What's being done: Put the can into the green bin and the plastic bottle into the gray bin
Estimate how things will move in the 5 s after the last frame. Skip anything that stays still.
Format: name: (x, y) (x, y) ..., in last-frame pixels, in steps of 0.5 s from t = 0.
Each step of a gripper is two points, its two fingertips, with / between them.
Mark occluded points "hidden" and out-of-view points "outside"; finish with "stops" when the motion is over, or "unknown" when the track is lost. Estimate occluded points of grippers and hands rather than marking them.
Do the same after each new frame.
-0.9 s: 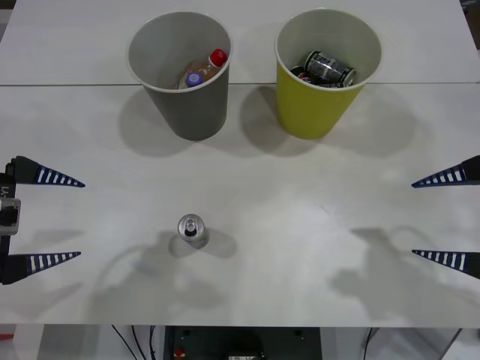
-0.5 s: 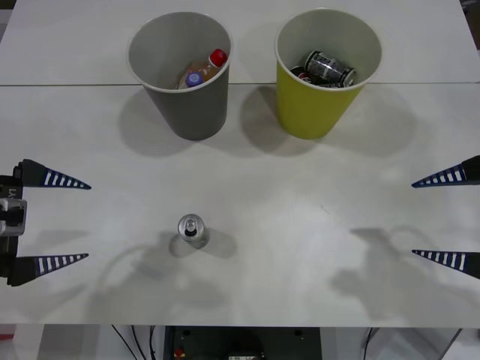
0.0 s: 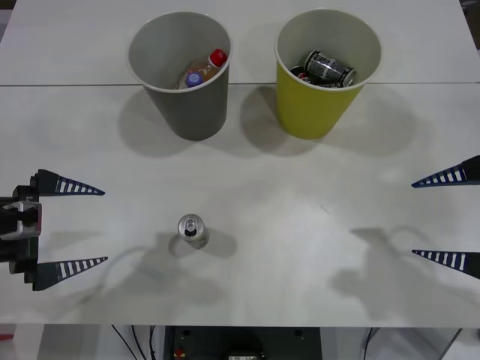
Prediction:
black drink can with silver top: (193, 231) (193, 231) (193, 231) (193, 231) (193, 231) (193, 231) (195, 231) (199, 230) (200, 229) (200, 213) (202, 180)
robot's left gripper: (103, 257)/(100, 198) (128, 256)/(120, 201) (146, 268)/(138, 215) (173, 266)/(164, 218) (191, 261)/(181, 214) (209, 256)/(197, 210) (221, 250)/(208, 205) (218, 237)/(212, 216) (216, 229)/(214, 226) (213, 215)/(212, 211) (214, 182)/(213, 179)

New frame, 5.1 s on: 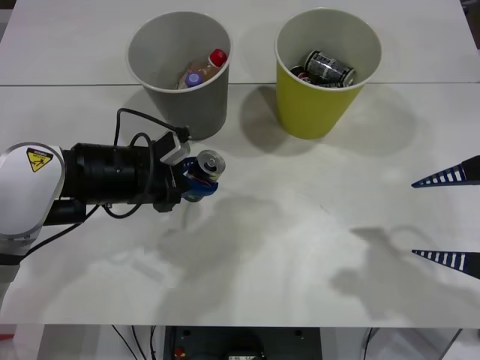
black drink can with silver top: (203, 175) (222, 139) (251, 105) (293, 58) (324, 27) (327, 28) (310, 57) (304, 69) stops
robot's left gripper: (215, 177)/(214, 174) (231, 142)/(230, 139) (259, 111)/(257, 108) (301, 63)/(298, 59) (339, 23)/(336, 20) (337, 10)/(334, 8) (349, 21)/outside (306, 16)/outside (228, 37)/outside (150, 86)/(140, 36) (112, 160)/(107, 98)

